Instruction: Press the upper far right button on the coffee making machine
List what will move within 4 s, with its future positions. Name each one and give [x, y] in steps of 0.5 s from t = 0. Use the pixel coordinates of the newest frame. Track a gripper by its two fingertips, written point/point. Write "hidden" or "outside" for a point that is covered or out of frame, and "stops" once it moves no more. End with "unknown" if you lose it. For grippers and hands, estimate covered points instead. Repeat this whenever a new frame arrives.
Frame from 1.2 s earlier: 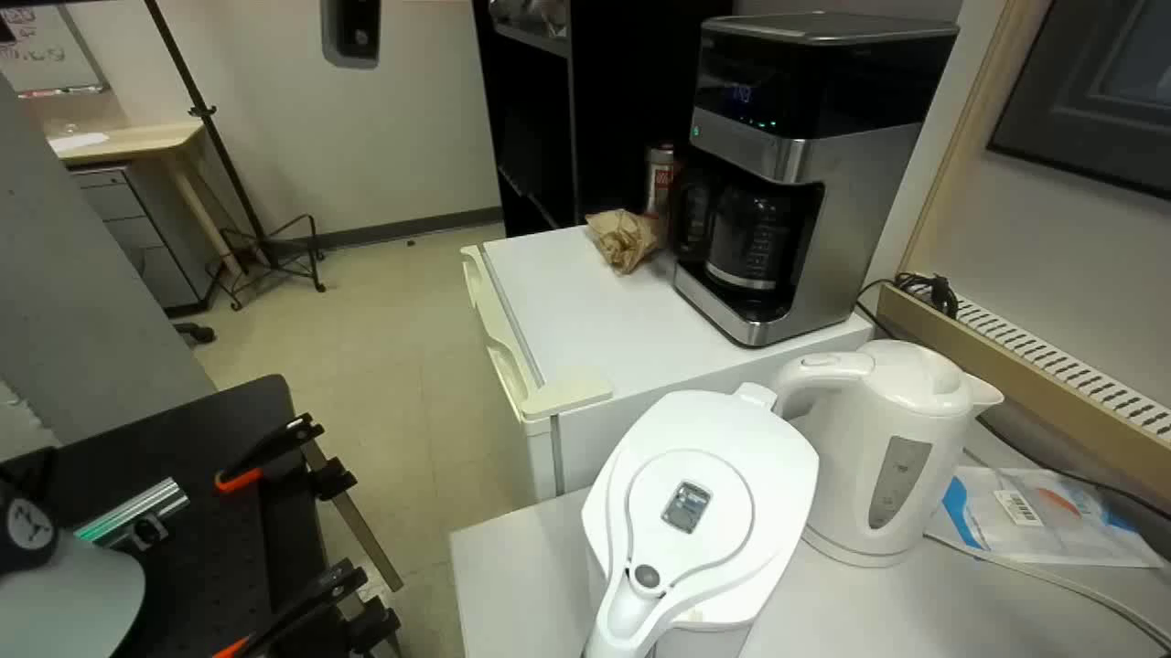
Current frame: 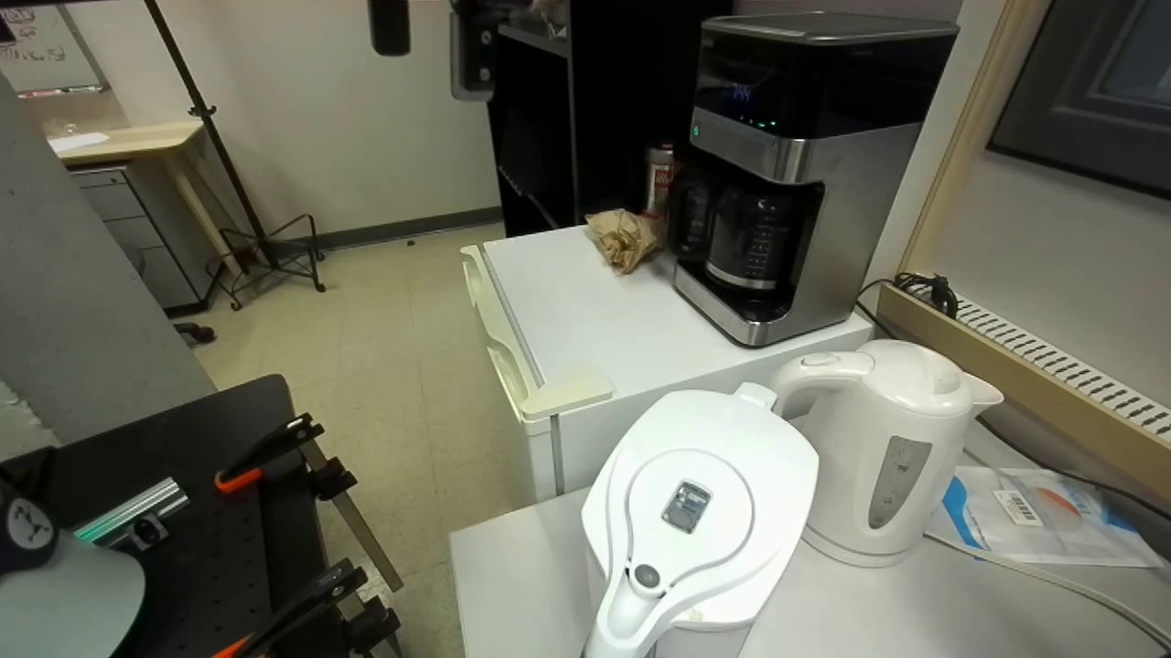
black two-finger robot gripper: [392, 49]/[474, 91] [497, 85]/[553, 109] [602, 121]/[633, 126] [687, 144]/[700, 137] [732, 143]/[743, 137] [751, 149]/[760, 142] [728, 160]/[737, 152] [701, 170]/[711, 163] [679, 179]/[688, 172]

